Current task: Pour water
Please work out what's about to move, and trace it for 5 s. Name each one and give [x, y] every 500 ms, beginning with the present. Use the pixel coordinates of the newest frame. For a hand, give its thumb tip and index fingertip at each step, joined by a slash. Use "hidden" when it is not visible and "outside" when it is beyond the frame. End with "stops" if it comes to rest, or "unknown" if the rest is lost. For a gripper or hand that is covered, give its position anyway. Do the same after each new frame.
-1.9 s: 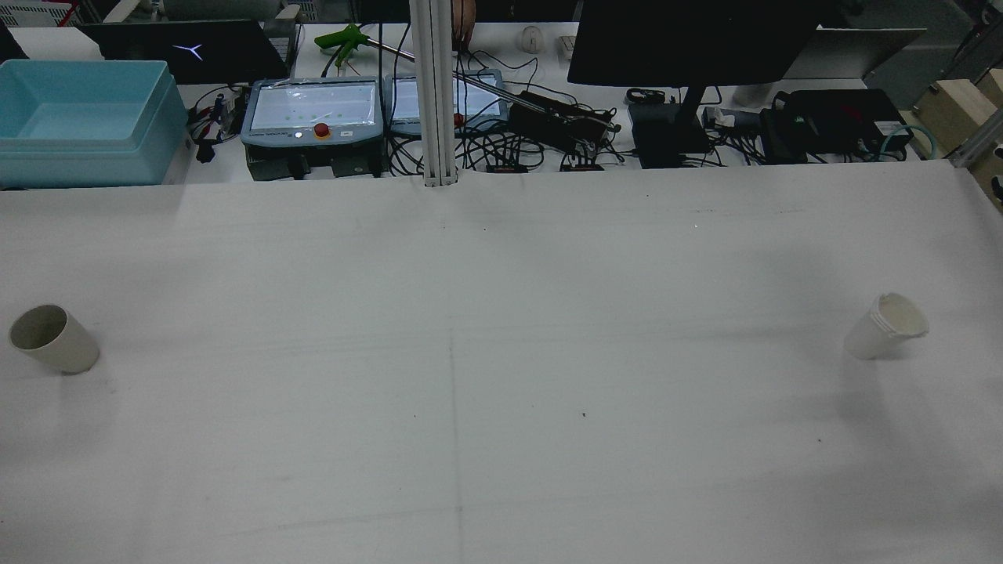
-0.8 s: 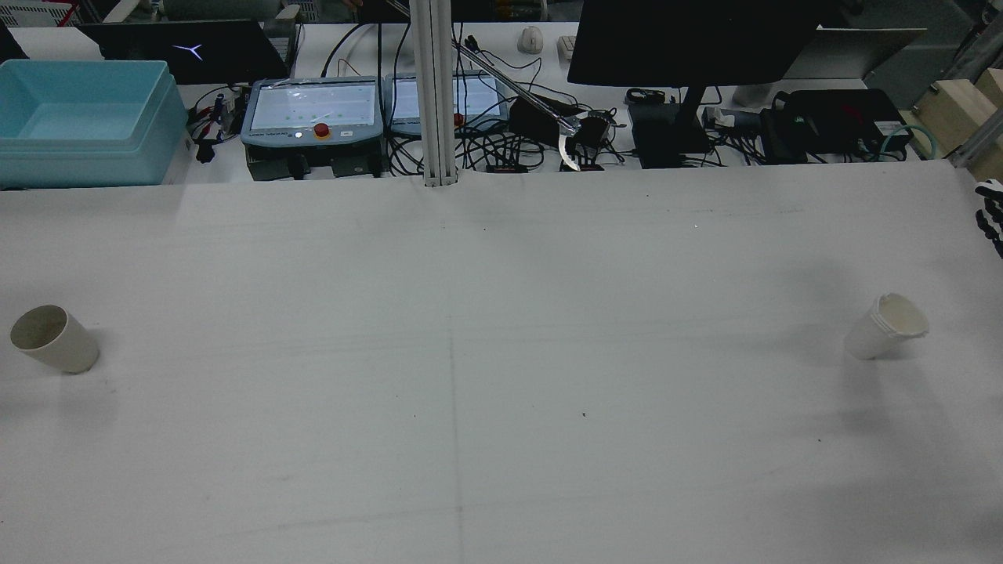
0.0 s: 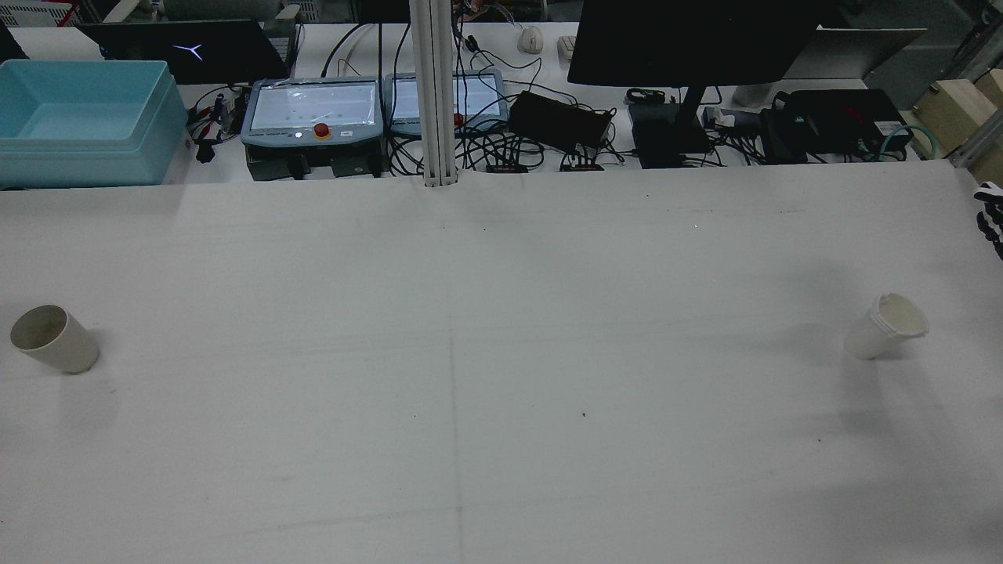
left robot hand: outside outside outside outside outside [0, 352]/[3, 251] [0, 365]/[9, 253] [21, 401]/[37, 264] [37, 398]/[53, 262] [53, 394]/[67, 260] [61, 392]/[78, 265]

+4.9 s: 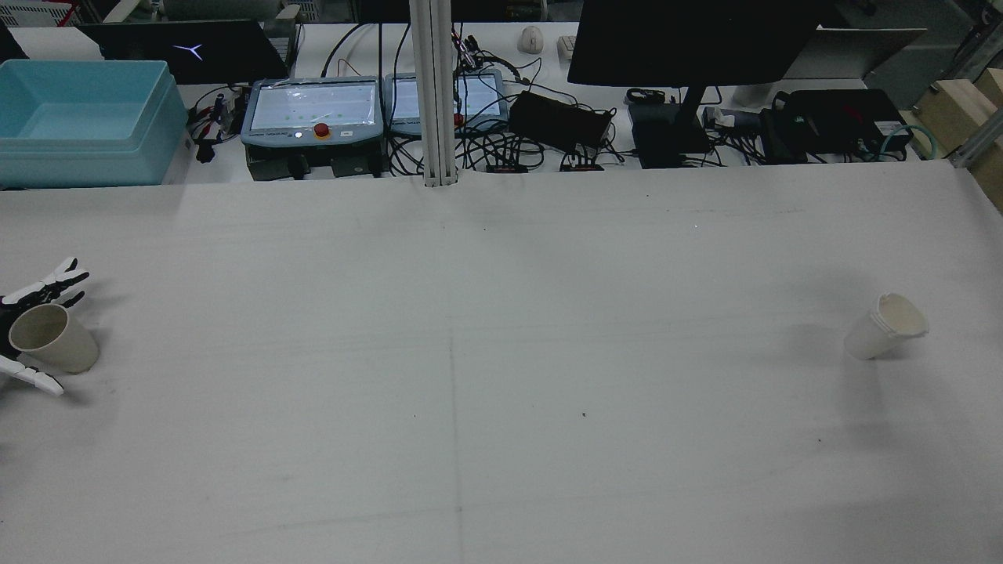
beige cup: [55, 340] [55, 340] [51, 342] [49, 339] [45, 332] [37, 330] [30, 330] [21, 335] [4, 346] stops
left robot hand: [61, 392]/[75, 260] [61, 393]/[89, 286] [60, 396]/[77, 311] [65, 387]/[72, 314] [70, 366]/[68, 308] [62, 357]/[58, 305] [51, 357]/[48, 303] [39, 362]/[36, 307] [18, 373]/[14, 318] stops
right robot hand: outside outside outside outside [1001, 251]/[995, 197] outside outside [977, 266]/[960, 204] [933, 287]/[921, 217] [902, 307]/[878, 235] [951, 313]/[930, 237]

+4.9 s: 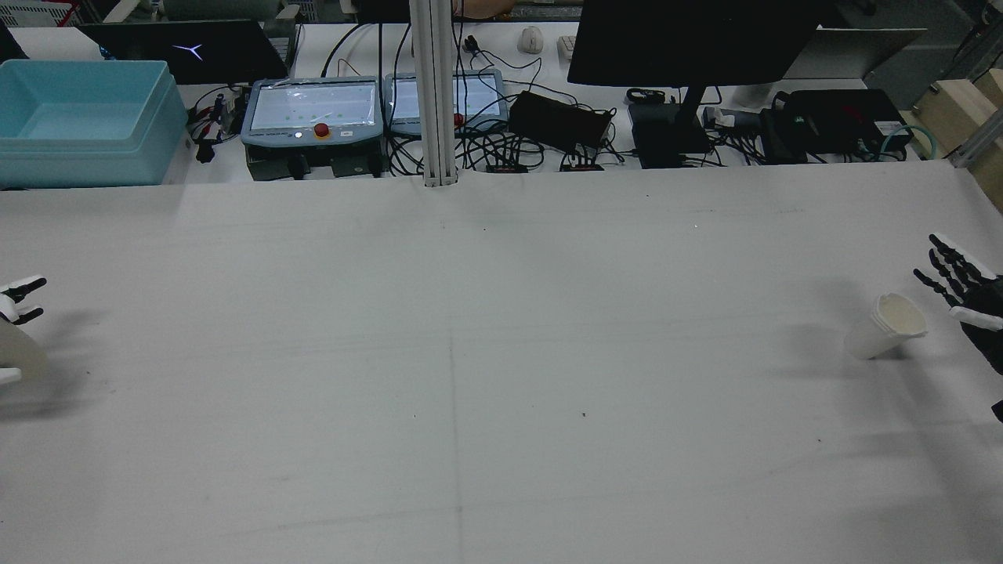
beige cup: [5, 346] [4, 345] [1, 350] [0, 357] [0, 367] stops
white paper cup: [885, 326] [885, 326] [885, 326] [885, 326] [885, 326] [885, 326] [885, 326] [889, 329] [895, 334] [901, 338] [906, 342]
left robot hand: [19, 374]/[16, 320] [16, 372]/[13, 318] [10, 376]/[7, 321] [2, 382]/[1, 327] [0, 388]/[0, 332] stops
right robot hand: [953, 312]/[931, 237] [944, 320]/[929, 240] [920, 332]/[910, 252] [894, 342]/[887, 265] [878, 346]/[881, 268] [872, 352]/[875, 272] [872, 357]/[871, 279] [878, 355]/[876, 297] [884, 352]/[881, 311] [887, 352]/[886, 314] [892, 349]/[897, 318]

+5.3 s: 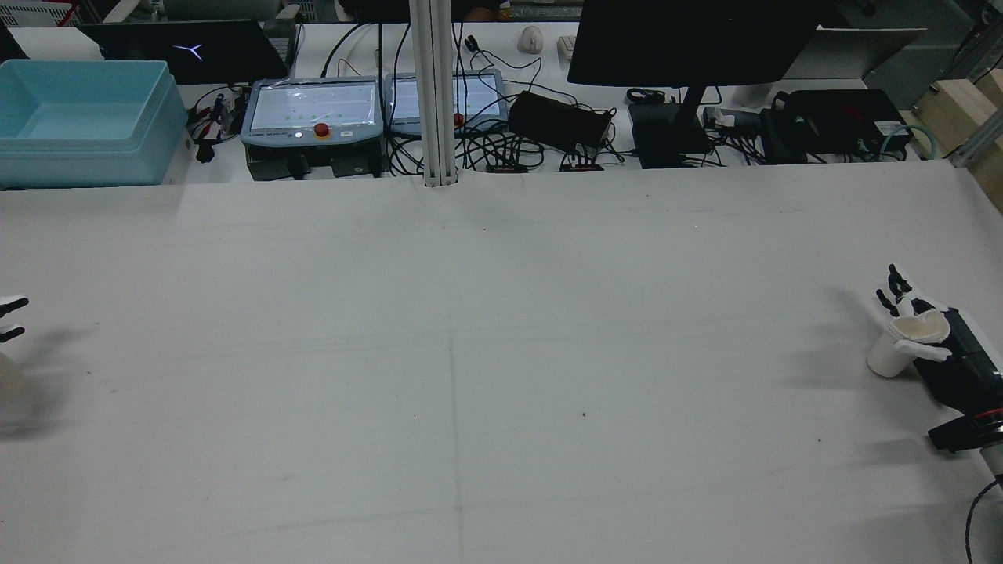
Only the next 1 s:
beige cup: [0, 374] [81, 328] [159, 301]
white paper cup: [907, 342] [914, 310] [909, 264]
left robot hand: [0, 390]/[0, 335] [99, 357]/[108, 304] [175, 333]/[191, 282]
right robot hand: [896, 346]/[901, 318] [914, 316]/[911, 284] [908, 269]/[906, 236]

